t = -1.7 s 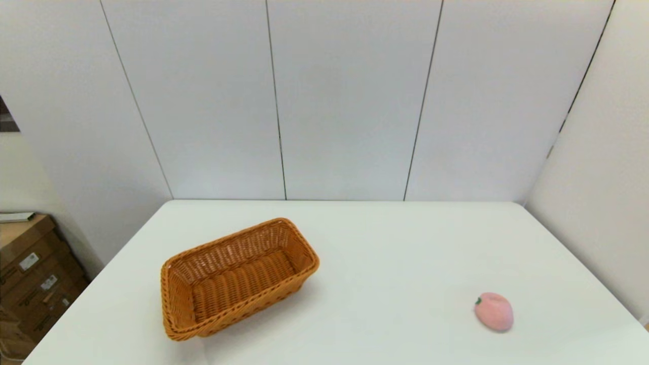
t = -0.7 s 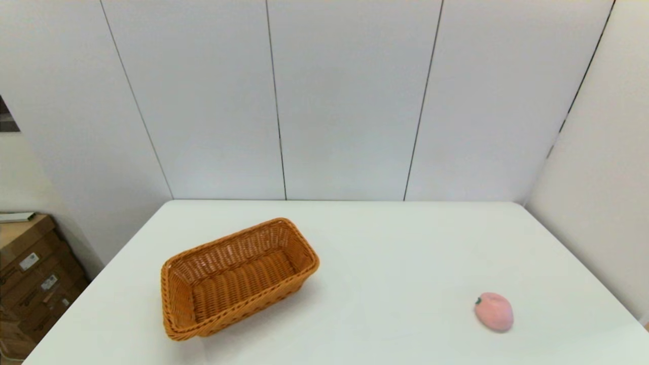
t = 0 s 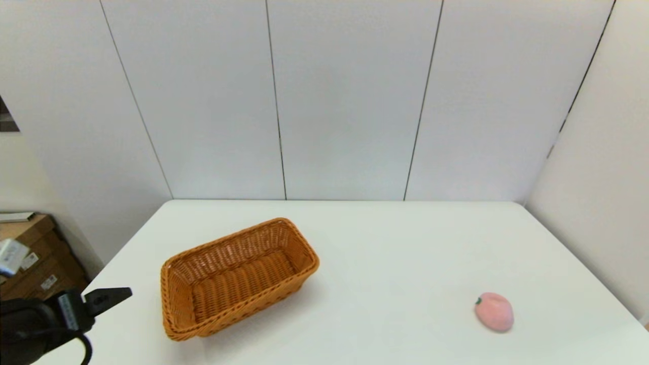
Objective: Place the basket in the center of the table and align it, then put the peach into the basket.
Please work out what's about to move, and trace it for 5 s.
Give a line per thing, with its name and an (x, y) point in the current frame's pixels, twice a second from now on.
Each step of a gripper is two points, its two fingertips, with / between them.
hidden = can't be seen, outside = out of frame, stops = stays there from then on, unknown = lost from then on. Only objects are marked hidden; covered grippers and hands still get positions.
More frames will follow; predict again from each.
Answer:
brown wicker basket: (239, 279) (239, 279) (239, 279) (268, 278) (300, 276) (337, 277) (359, 294) (359, 302) stops
left gripper: (132, 291)/(89, 314) (184, 281)/(148, 309) (196, 285)/(167, 306) (216, 279)/(195, 296) (239, 272)/(226, 283) (268, 266)/(261, 274) (295, 277)/(287, 283) (297, 283)/(289, 289) (295, 284)/(287, 290) (294, 284)/(284, 290) (297, 278)/(280, 289)

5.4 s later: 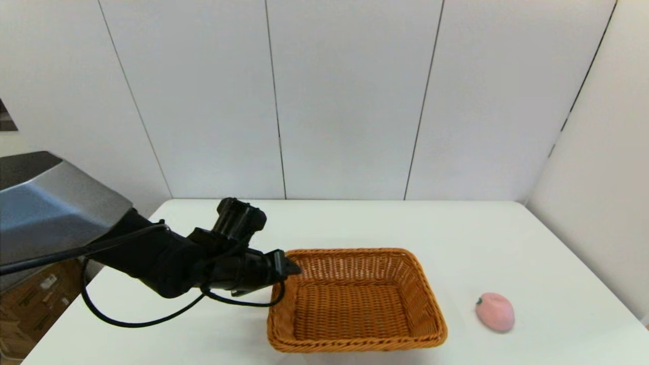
pink peach: (495, 311) (495, 311) (495, 311) (495, 311) (495, 311) (495, 311) (495, 311) (495, 311) (495, 311) (495, 309) (489, 291)
left gripper: (302, 270)/(275, 284) (244, 205)/(205, 227) (58, 196)/(20, 225) outside outside outside outside outside outside outside outside
right gripper: outside outside outside outside outside outside (564, 332)/(608, 336) (484, 303)/(519, 294) (477, 311)/(510, 300) (492, 307)/(509, 301) (487, 287)/(505, 282)

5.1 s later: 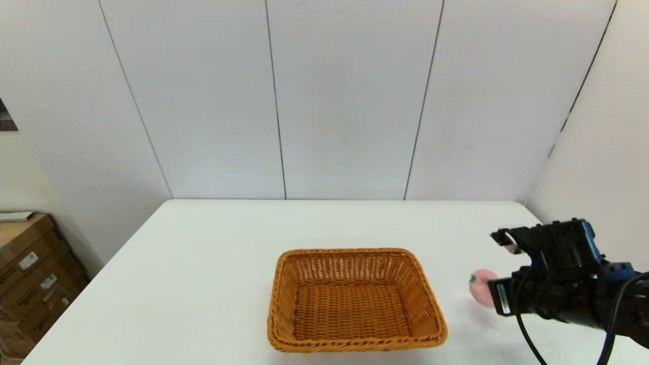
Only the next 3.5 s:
pink peach: (488, 289) (401, 255) (373, 292) (374, 299) stops
right gripper: (487, 284)/(504, 280) (405, 253)/(424, 250) (374, 277)/(394, 266) (398, 230)/(436, 219) (478, 191)/(531, 170) outside outside outside

